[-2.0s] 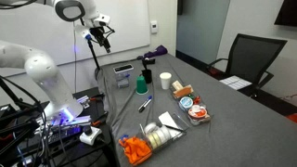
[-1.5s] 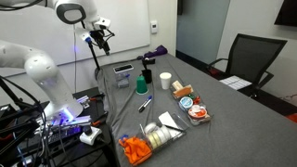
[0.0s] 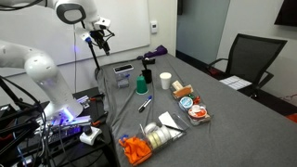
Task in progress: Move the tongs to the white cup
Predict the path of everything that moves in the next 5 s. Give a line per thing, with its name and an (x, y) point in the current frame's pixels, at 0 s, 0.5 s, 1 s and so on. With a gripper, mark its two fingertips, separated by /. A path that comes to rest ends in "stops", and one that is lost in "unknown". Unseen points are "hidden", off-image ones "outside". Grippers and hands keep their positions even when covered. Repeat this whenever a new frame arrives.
gripper: (108, 54)/(102, 49) (110, 52)/(104, 45) (118, 51)/(115, 42) (130, 51)/(128, 41) (135, 57)/(136, 48) (137, 59)/(137, 49) (137, 61)/(138, 51) (139, 66)/(140, 56) (142, 67)/(143, 58) (142, 67)/(143, 58) (141, 72)/(143, 63)

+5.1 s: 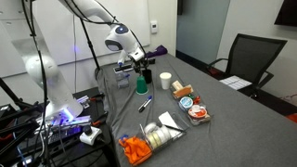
black tongs: (146, 70) (146, 70) (146, 71) (147, 71) (147, 71) (147, 71) (146, 69) (145, 65) (147, 60) (154, 60) (160, 63)
gripper: (141, 73)/(142, 65) (142, 75)/(144, 67) (143, 75)/(144, 67) (145, 75)/(145, 69) (145, 73)/(145, 72) (145, 73)/(145, 72) (143, 70)/(144, 69) (142, 66)/(142, 65) (143, 61)/(143, 60) (150, 62)/(150, 61) (155, 65)/(155, 65)

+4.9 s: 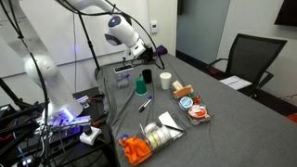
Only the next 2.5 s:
black tongs: (159, 62) (163, 68) (164, 72) (164, 74) (165, 75) (165, 77)
gripper: (154, 64)/(154, 63) (158, 69)/(159, 68) (159, 72)/(160, 71) (159, 75)/(160, 73) (157, 75)/(161, 69) (152, 71)/(156, 62)

